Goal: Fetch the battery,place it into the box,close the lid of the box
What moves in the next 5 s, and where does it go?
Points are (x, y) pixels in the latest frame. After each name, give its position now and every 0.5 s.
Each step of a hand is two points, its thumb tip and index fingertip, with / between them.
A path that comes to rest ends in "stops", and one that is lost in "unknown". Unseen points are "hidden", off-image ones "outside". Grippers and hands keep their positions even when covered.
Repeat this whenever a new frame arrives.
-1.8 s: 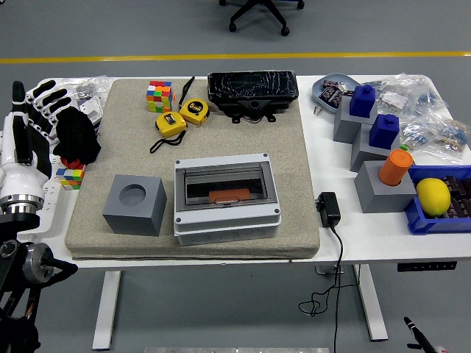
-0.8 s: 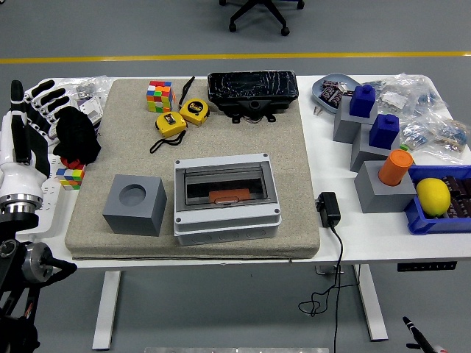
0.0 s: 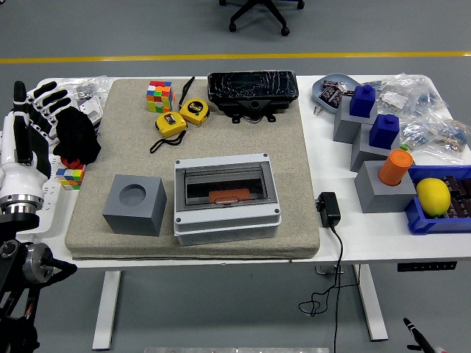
left robot hand: (19, 84)/(54, 84) (29, 85)/(56, 85) (33, 85)/(56, 84) (33, 85)/(55, 84) (34, 85)/(56, 84) (37, 85)/(56, 84) (41, 86)/(57, 85) (44, 87)/(57, 85) (47, 88)/(58, 85) stops

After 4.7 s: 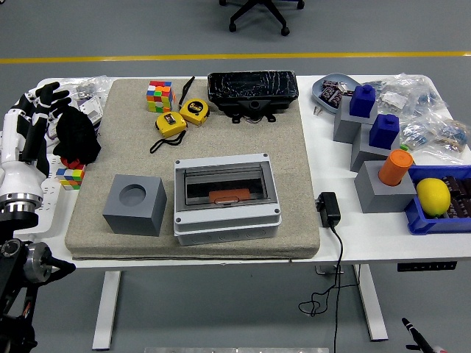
left robot hand: (48, 87)/(57, 85) (49, 88)/(58, 86) (49, 88)/(57, 87) (50, 88)/(57, 85) (52, 89)/(53, 84) (56, 90)/(55, 86) (55, 92)/(57, 88) (55, 91)/(57, 87) (58, 91)/(56, 84) stops

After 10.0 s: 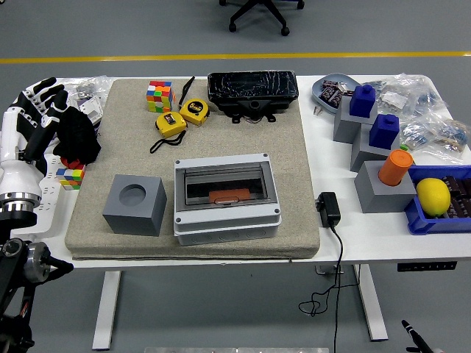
left robot hand: (64, 93)/(54, 80) (65, 93)/(54, 80) (65, 93)/(54, 79) (65, 93)/(54, 79) (66, 94)/(54, 80) (70, 98)/(57, 84) (75, 100)/(63, 87) (80, 104)/(66, 89) (66, 101)/(67, 93) (67, 100)/(69, 92) (65, 97)/(66, 88)

